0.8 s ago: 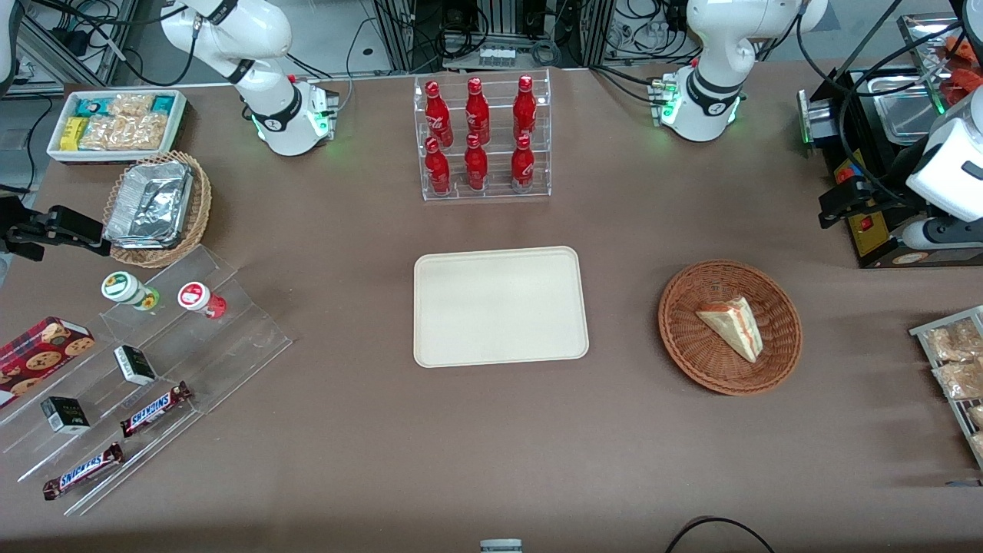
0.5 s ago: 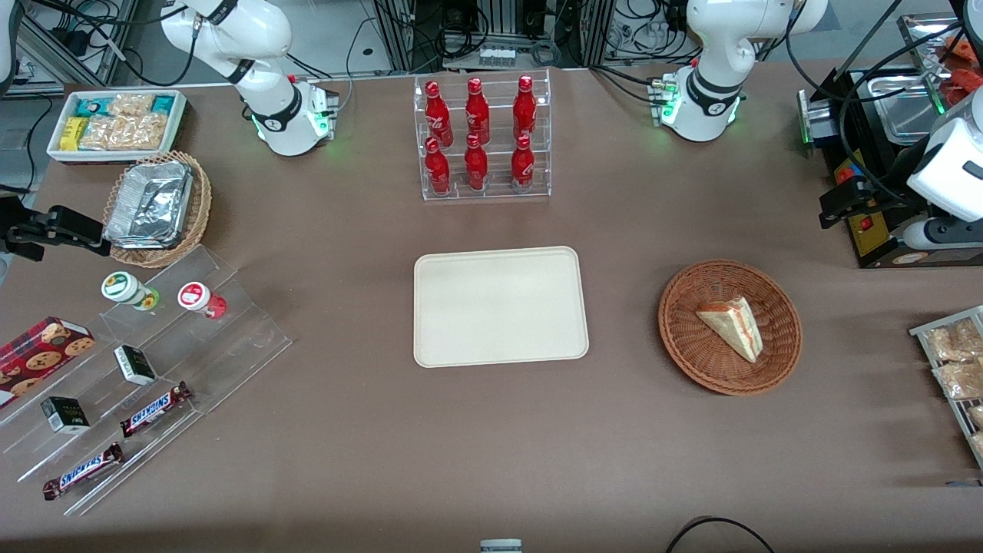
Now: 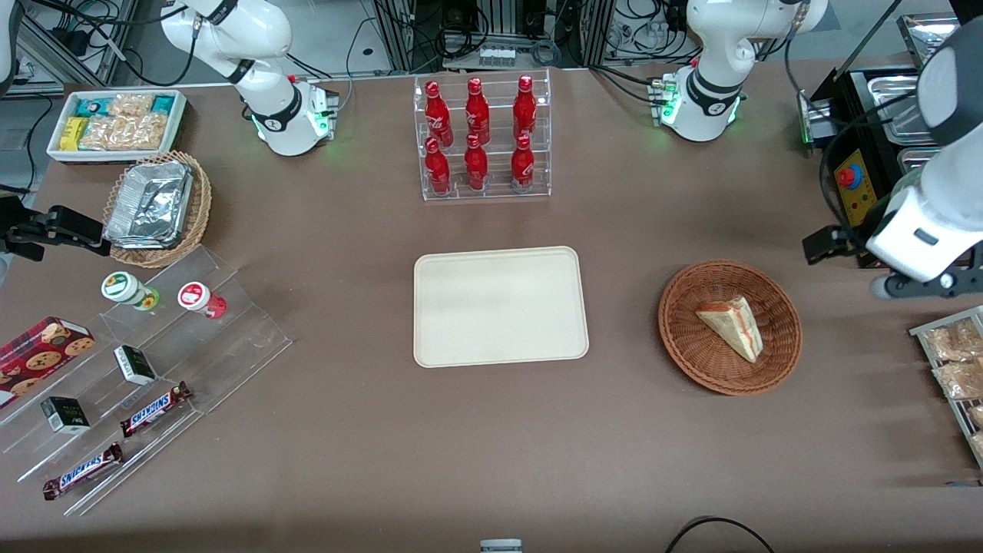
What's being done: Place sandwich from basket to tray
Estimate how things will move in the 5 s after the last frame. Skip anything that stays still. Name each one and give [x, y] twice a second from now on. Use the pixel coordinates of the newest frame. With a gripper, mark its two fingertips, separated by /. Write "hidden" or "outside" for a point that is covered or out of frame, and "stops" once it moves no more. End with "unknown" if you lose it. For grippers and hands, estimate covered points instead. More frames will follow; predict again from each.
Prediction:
triangular sandwich: [734, 326] [734, 326] [734, 326] [734, 326] [734, 326] [734, 326] [734, 326] [738, 327] [701, 321] [657, 314] [589, 303]
gripper: [811, 259]/[875, 253] [779, 303]/[831, 290] [752, 328]/[791, 306] [741, 326]/[775, 303] [731, 326]/[763, 304] [725, 326]/[756, 303] [728, 322]/[744, 310] [737, 319]/[745, 314] [737, 313]/[745, 309] [661, 292]/[669, 290] [572, 281]/[580, 280]

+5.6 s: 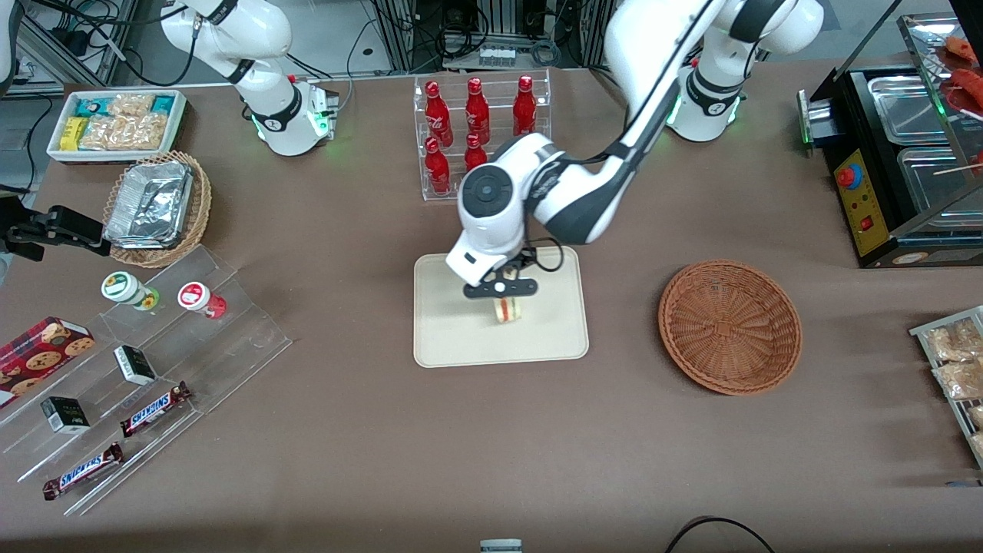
gripper: [499, 272]/[507, 272] [494, 268]/[501, 267] [487, 270]/[496, 270] [475, 274]/[507, 273] [508, 270]/[555, 262] [614, 263]/[669, 249] [743, 244]/[802, 234] [790, 212]/[851, 206] [806, 207]/[867, 202] [810, 228]/[873, 222] [813, 234]/[877, 228]

